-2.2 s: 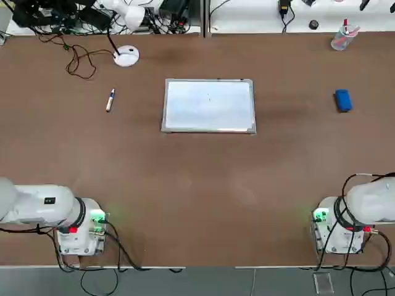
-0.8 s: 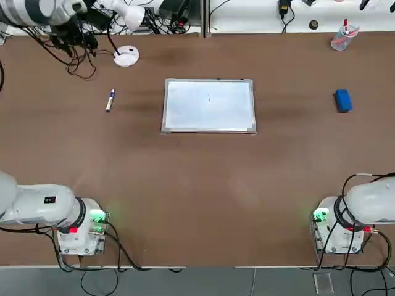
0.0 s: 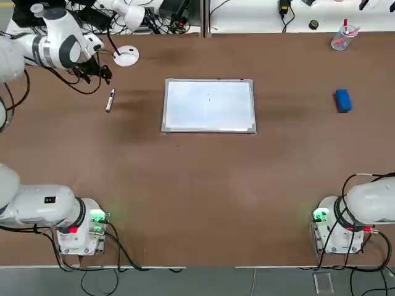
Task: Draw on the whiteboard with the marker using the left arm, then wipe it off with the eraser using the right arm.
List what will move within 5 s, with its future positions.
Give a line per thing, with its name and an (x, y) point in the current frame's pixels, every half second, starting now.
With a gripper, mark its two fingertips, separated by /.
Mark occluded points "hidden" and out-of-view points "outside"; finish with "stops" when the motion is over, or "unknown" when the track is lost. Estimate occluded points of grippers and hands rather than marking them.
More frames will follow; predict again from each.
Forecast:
white and blue marker: (110, 100) (110, 100) (110, 100) (110, 100) (110, 100) (110, 100) (110, 100) (117, 94) (135, 87) (168, 82) (198, 81)
left gripper: (88, 82)/(109, 83) (97, 92)/(114, 92) (99, 95)/(113, 96) (100, 98)/(113, 98) (103, 101)/(114, 101) (106, 102)/(114, 102) (107, 102)/(113, 102) (114, 95)/(120, 96) (132, 87)/(138, 88) (166, 83)/(171, 81) (196, 82)/(200, 79)

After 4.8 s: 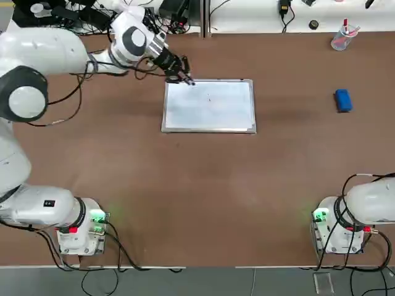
white and blue marker: (188, 81) (212, 80) (221, 87) (226, 90) (228, 92) (227, 93) (228, 92) (228, 95) (226, 97) stops
left gripper: (187, 83)/(191, 80) (210, 81)/(214, 77) (220, 88)/(223, 84) (225, 92)/(228, 87) (227, 94)/(230, 89) (227, 95)/(229, 90) (227, 94)/(230, 89) (227, 96)/(229, 92) (226, 98)/(228, 93) stops

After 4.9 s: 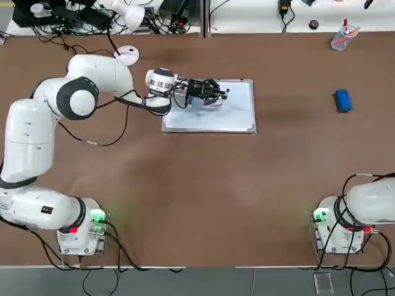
white and blue marker: (224, 97) (223, 96) (221, 95) (219, 95) (218, 94) (216, 92) (216, 83) (211, 73) (190, 64) (159, 68) (137, 75)
left gripper: (224, 99)/(226, 94) (223, 98)/(224, 93) (221, 97)/(223, 92) (219, 97)/(221, 92) (217, 96)/(219, 91) (215, 94)/(217, 89) (215, 86)/(218, 81) (210, 75)/(213, 70) (188, 66)/(192, 62) (156, 69)/(161, 67) (134, 76)/(140, 74)
right gripper: (365, 9)/(394, 11) (365, 9)/(394, 11) (365, 9)/(394, 11) (365, 9)/(394, 11) (366, 9)/(394, 11) (366, 9)/(394, 11) (365, 10)/(394, 12) (369, 16)/(394, 18) (376, 30)/(394, 32) (371, 47)/(390, 47) (360, 65)/(381, 61)

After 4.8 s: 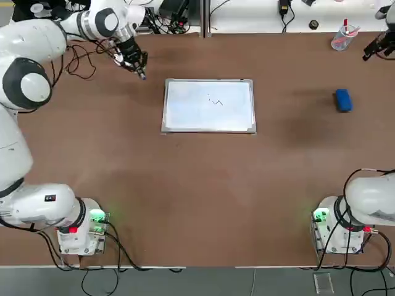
white and blue marker: (141, 72) (131, 80) (121, 87) (115, 92) (114, 95) (113, 97) stops
left gripper: (138, 73)/(144, 71) (128, 80)/(134, 79) (118, 88)/(124, 88) (112, 93)/(118, 94) (111, 96)/(117, 97) (110, 98)/(119, 98) (107, 94)/(122, 94) (104, 86)/(124, 87) (93, 58)/(116, 59) (85, 39)/(108, 39) (70, 28)/(93, 26)
right gripper: (364, 59)/(386, 55) (355, 72)/(374, 70) (345, 86)/(362, 85) (339, 94)/(354, 95) (336, 96)/(352, 97) stops

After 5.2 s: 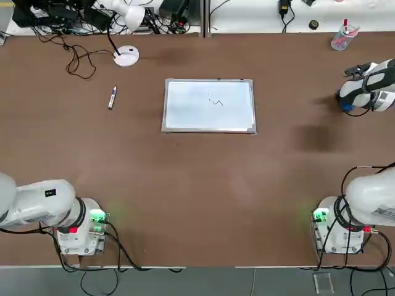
blue eraser: (345, 101) (346, 101) (343, 99) (324, 90) (303, 80) (280, 73) (262, 76) (249, 84) (245, 89) (241, 94) (237, 99)
left gripper: (60, 28)/(83, 25) (53, 28)/(74, 25) (53, 28)/(74, 25) (53, 28)/(74, 25) (53, 28)/(74, 25) (53, 28)/(74, 25) (52, 28)/(73, 25) (51, 28)/(72, 25) stops
right gripper: (338, 98)/(352, 99) (338, 98)/(352, 98) (335, 96)/(349, 96) (317, 87)/(331, 87) (297, 76)/(310, 77) (274, 68)/(287, 69) (256, 70)/(269, 73) (243, 78)/(256, 81) (239, 84)/(252, 87) (235, 89)/(248, 92) (230, 93)/(243, 96)

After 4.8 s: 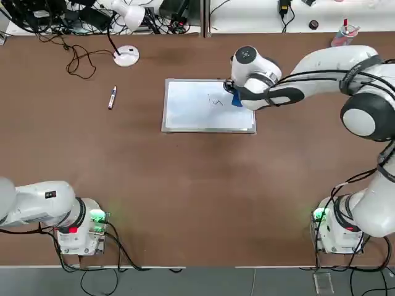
blue eraser: (238, 97) (234, 101) (230, 105) (225, 105) (220, 104) (215, 103) (215, 101) (220, 101) (225, 102) (230, 103) (231, 104)
right gripper: (232, 92)/(245, 95) (228, 96)/(241, 99) (224, 100)/(237, 102) (219, 100)/(232, 103) (214, 100)/(227, 102) (209, 99)/(222, 101) (209, 97)/(222, 100) (214, 97)/(227, 99) (219, 98)/(232, 100) (224, 99)/(237, 101) (225, 100)/(238, 102)

